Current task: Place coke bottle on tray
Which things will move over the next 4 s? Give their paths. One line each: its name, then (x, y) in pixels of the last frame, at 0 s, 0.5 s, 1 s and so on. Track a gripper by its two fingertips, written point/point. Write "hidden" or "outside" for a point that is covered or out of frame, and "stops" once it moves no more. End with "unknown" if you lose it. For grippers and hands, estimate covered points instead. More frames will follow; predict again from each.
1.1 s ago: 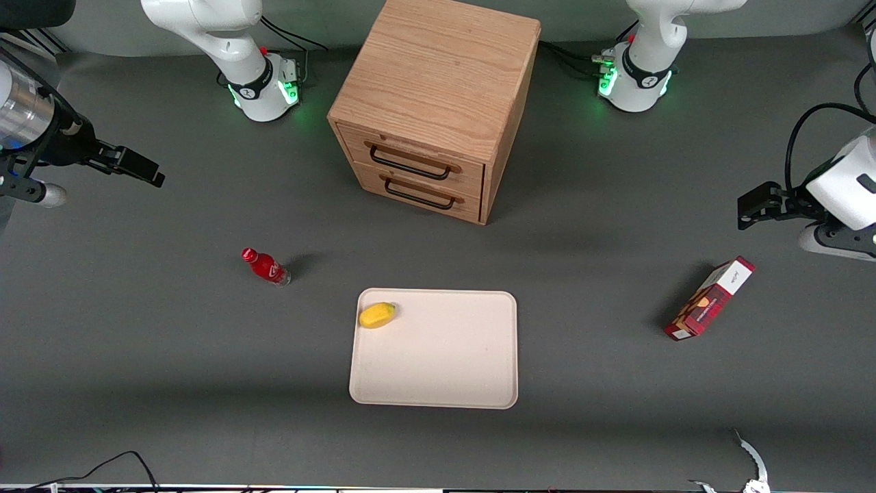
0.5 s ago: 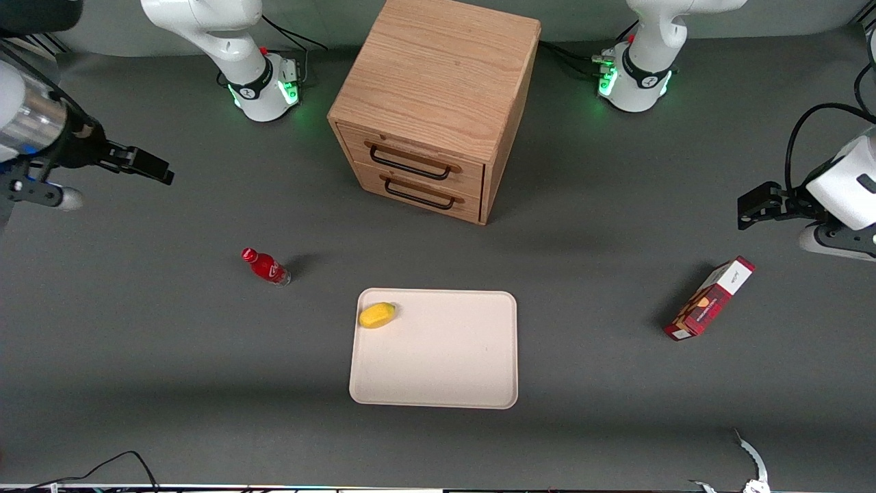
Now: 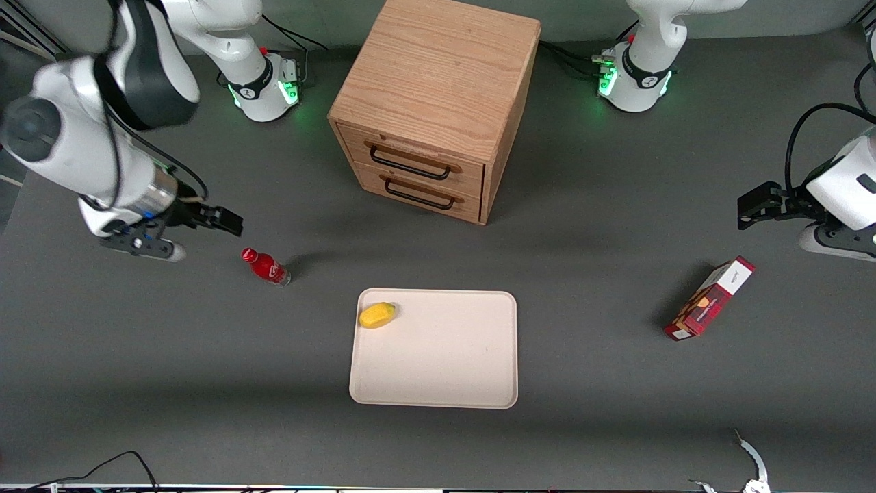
red coke bottle: (268, 267) (268, 267) (266, 266) (245, 255) (236, 249) (304, 298) (328, 323) (352, 347) (364, 359)
left gripper: (244, 220)/(241, 234) (270, 248)/(266, 262) (264, 249)/(260, 262) (238, 237)/(233, 249) (217, 233)/(212, 245) (287, 291)/(280, 304) (318, 318)/(311, 331) (350, 345)/(342, 357) (365, 359)/(357, 370)

